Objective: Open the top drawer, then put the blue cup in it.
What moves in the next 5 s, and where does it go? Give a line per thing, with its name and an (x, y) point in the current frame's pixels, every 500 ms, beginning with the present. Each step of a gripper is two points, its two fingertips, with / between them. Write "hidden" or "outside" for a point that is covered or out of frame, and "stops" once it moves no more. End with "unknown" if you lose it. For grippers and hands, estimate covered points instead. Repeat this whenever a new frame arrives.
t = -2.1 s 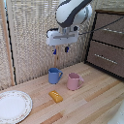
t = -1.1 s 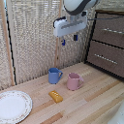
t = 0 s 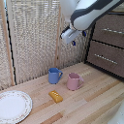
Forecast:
brown fabric drawer: (111, 30) (111, 30) (111, 30) (111, 30) (111, 30) (111, 30) (111, 30) (111, 30) (111, 30) (110, 31) (108, 32)
gripper: (84, 36)/(75, 44) (87, 34)/(79, 43) (90, 32)/(83, 42) (94, 31)/(88, 42) (99, 28)/(94, 40) (104, 29)/(100, 40) (112, 29)/(107, 40) (118, 28)/(112, 39) (115, 31)/(111, 39) (113, 32)/(112, 33) (106, 34)/(106, 35)

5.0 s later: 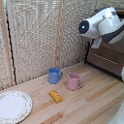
brown fabric drawer: (108, 32) (105, 34) stops
gripper: (106, 34)/(106, 35) (99, 37)/(98, 39) (97, 36)/(95, 41) (92, 35)/(87, 45) (91, 36)/(85, 47) (86, 43)/(79, 52) (79, 50)/(73, 58) (75, 56)/(68, 63) (71, 60)/(63, 65) (68, 62)/(60, 66) (64, 64)/(55, 66)

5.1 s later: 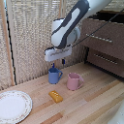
blue cup: (54, 76) (54, 76) (54, 76) (54, 76) (54, 76) (55, 73) (56, 62) (61, 48) (68, 31) (76, 17) (84, 4)
gripper: (64, 64)/(55, 67) (62, 66)/(53, 69) (61, 70)/(53, 74) (61, 73)/(54, 76) (61, 74)/(56, 76) (59, 72)/(58, 73) (60, 61)/(59, 61) (65, 47)/(65, 47) (74, 30)/(73, 31) (80, 15)/(80, 15) (90, 3)/(89, 3)

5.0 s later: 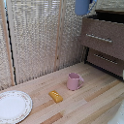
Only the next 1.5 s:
blue cup: (84, 4) (94, 1) (104, 4) (108, 9)
gripper: (90, 3)/(89, 3) outside (112, 1)/(111, 1) (116, 11)/(115, 11)

